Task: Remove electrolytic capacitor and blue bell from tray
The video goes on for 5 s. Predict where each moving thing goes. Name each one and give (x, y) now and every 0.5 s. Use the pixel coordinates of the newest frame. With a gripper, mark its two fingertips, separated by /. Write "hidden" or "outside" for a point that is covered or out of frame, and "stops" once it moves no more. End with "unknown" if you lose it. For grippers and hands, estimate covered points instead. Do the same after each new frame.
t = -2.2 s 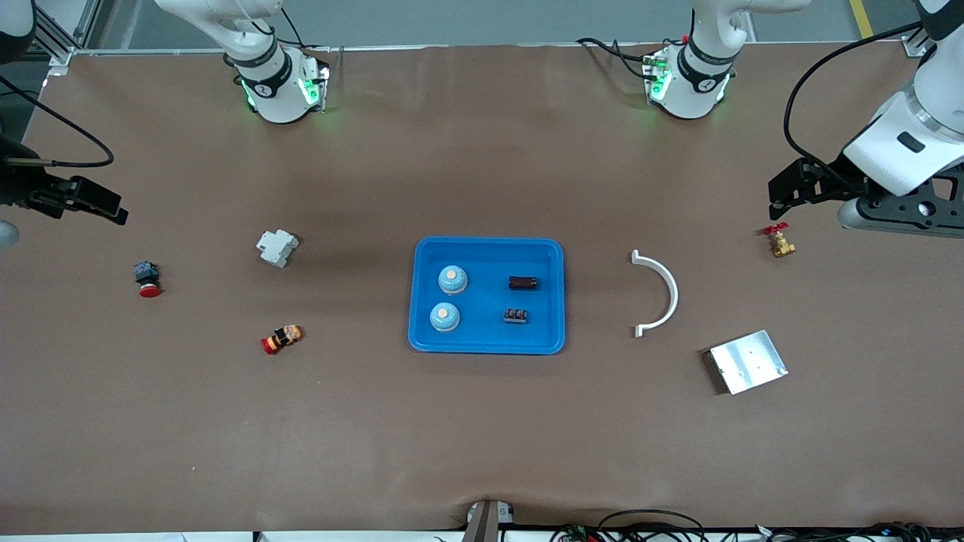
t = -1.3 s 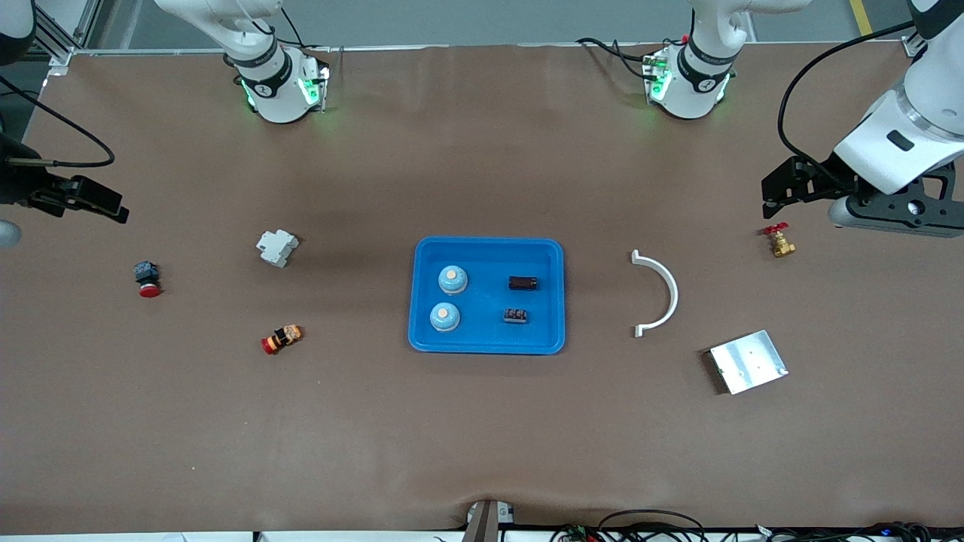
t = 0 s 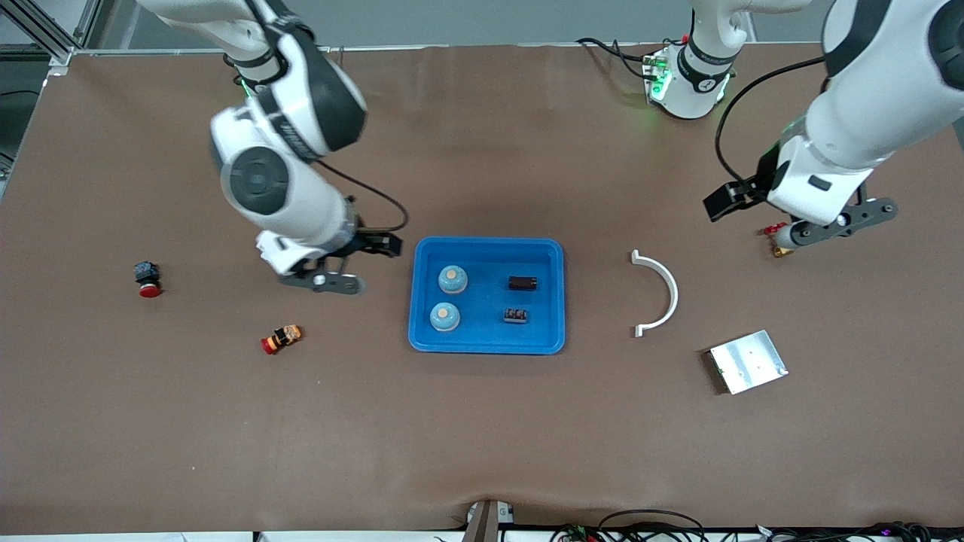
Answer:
blue bell: (452, 279) (452, 279) hidden hidden hidden hidden hidden (401, 297) (323, 295) (244, 294) (168, 291)
robot's left gripper: (712, 216)/(766, 199) (663, 245)/(698, 209) (609, 263)/(629, 222) (563, 270)/(575, 229) (543, 278)/(551, 240) (530, 283)/(537, 245) (525, 296)/(532, 258) (519, 299)/(526, 262) (519, 300)/(525, 268) (521, 294)/(524, 282) (514, 287)/(519, 274)
robot's right gripper: (344, 245)/(391, 252) (417, 255)/(458, 265) (436, 266)/(476, 271) (438, 275)/(477, 279) (438, 275)/(476, 279) (442, 275)/(468, 278) (440, 277)/(467, 280) (383, 287)/(413, 291) (259, 306)/(290, 307) (167, 290)/(198, 289) (154, 284)/(184, 282)

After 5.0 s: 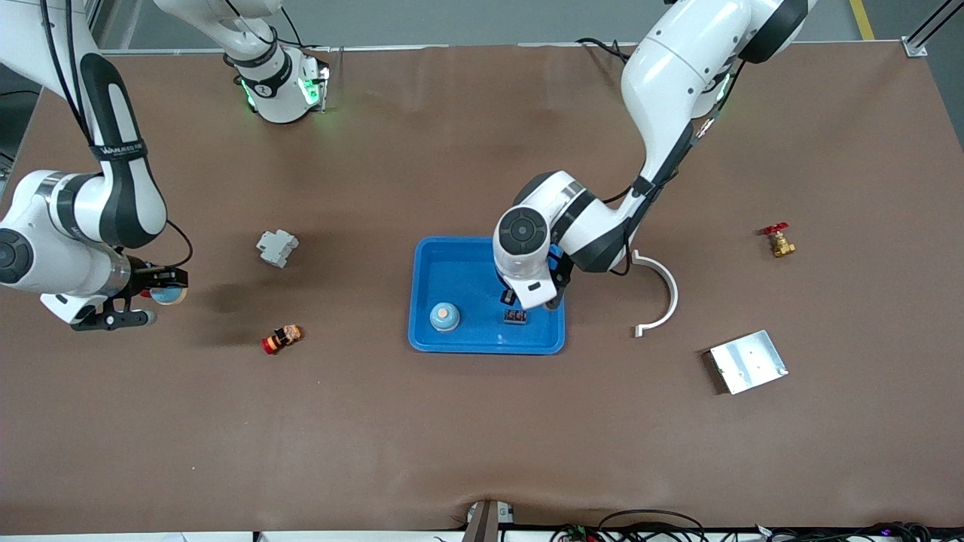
blue bell: (167, 292) (189, 274) (187, 262) (186, 259) (191, 258) stops
robot's left gripper: (514, 287)/(519, 275) (517, 272)/(529, 263) (549, 278)/(564, 276) (580, 288)/(594, 288) (589, 288)/(603, 290) (599, 292)/(613, 295) (609, 293)/(622, 296) (614, 297)/(627, 300) (605, 294)/(633, 302) (602, 296)/(641, 302) (586, 309)/(624, 295)
robot's right gripper: (153, 285)/(183, 282) (179, 266)/(206, 263) (175, 255)/(201, 251) (172, 254)/(197, 250) (173, 254)/(198, 250) (153, 261)/(191, 256) (181, 288)/(224, 281) (313, 283)/(356, 283) (392, 298)/(433, 307) (423, 298)/(462, 308) (420, 306)/(459, 316)

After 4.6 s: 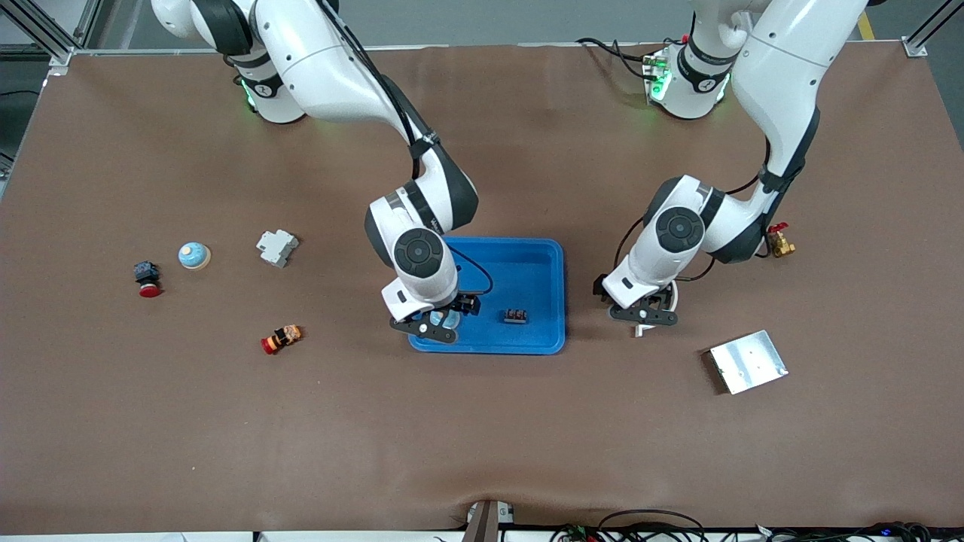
blue bell: (444, 316) (444, 316) (444, 316) (444, 316) (444, 316) (435, 320) (373, 334) (262, 328) (233, 321) (237, 314) (246, 308)
robot's left gripper: (604, 298)/(644, 302) (579, 310)/(612, 289) (550, 309)/(564, 272) (543, 324)/(547, 285) (532, 336)/(534, 297) (524, 339)/(526, 301) (516, 335)/(520, 298) (512, 330)/(516, 299) (514, 326)/(516, 309) (518, 324)/(521, 311) (531, 309)/(541, 297)
robot's right gripper: (426, 300)/(465, 310) (421, 310)/(460, 320) (425, 310)/(463, 319) (427, 314)/(465, 323) (436, 315)/(462, 321) (430, 322)/(455, 329) (369, 333)/(397, 337) (241, 331)/(268, 327) (212, 325)/(239, 319) (224, 317)/(249, 312) (230, 313)/(255, 308)

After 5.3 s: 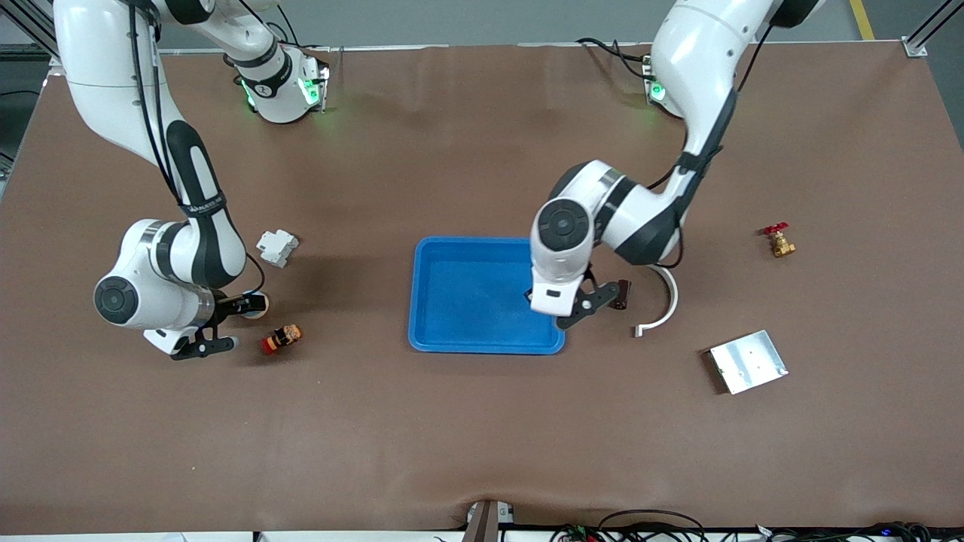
robot's left gripper: (549, 297)/(562, 288) (608, 281)/(623, 277) (670, 283)/(686, 284) (715, 288)/(730, 291) (701, 290)/(716, 293) (689, 293)/(703, 296) (685, 294)/(698, 298) (681, 296)/(705, 302) (679, 296)/(718, 304) (691, 296)/(732, 303) (685, 306)/(728, 313)
robot's right gripper: (225, 313)/(260, 306) (196, 315)/(237, 309) (165, 279)/(211, 281) (82, 213)/(139, 216) (69, 218)/(129, 222) (75, 223)/(135, 226) (65, 226)/(124, 230) stops

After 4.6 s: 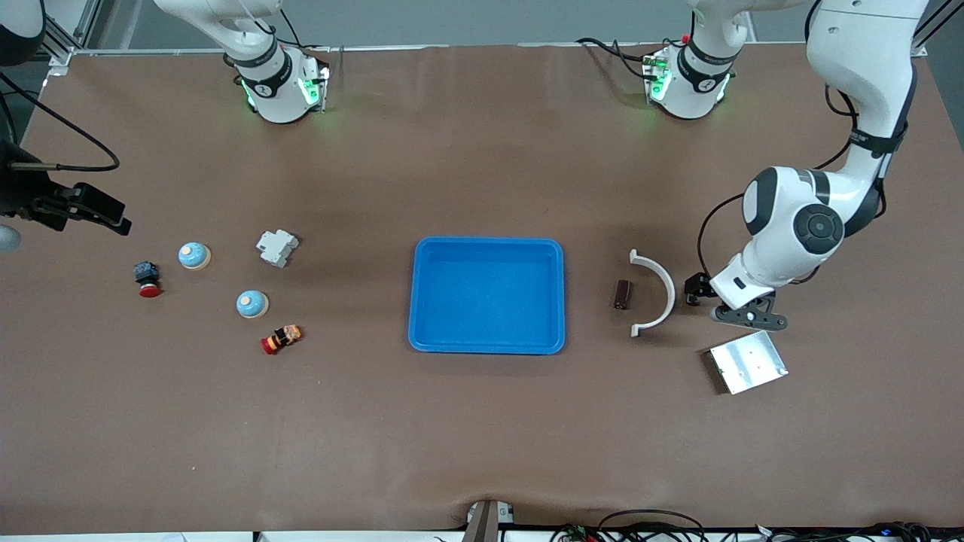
robot's left gripper: (692, 298)/(733, 304) (682, 306)/(725, 313) (693, 311)/(739, 316) (720, 298)/(771, 299) (749, 272)/(804, 271) (749, 240)/(806, 241) (752, 223)/(812, 224) (757, 221)/(818, 221) stops
robot's right gripper: (67, 225)/(126, 229) (65, 225)/(125, 229) (57, 225)/(118, 228) (47, 223)/(109, 226) (44, 222)/(106, 225) (49, 219)/(110, 222) (49, 219)/(110, 222) (49, 219)/(110, 222) (52, 220)/(112, 222) (47, 219)/(106, 222) (47, 219)/(104, 222)

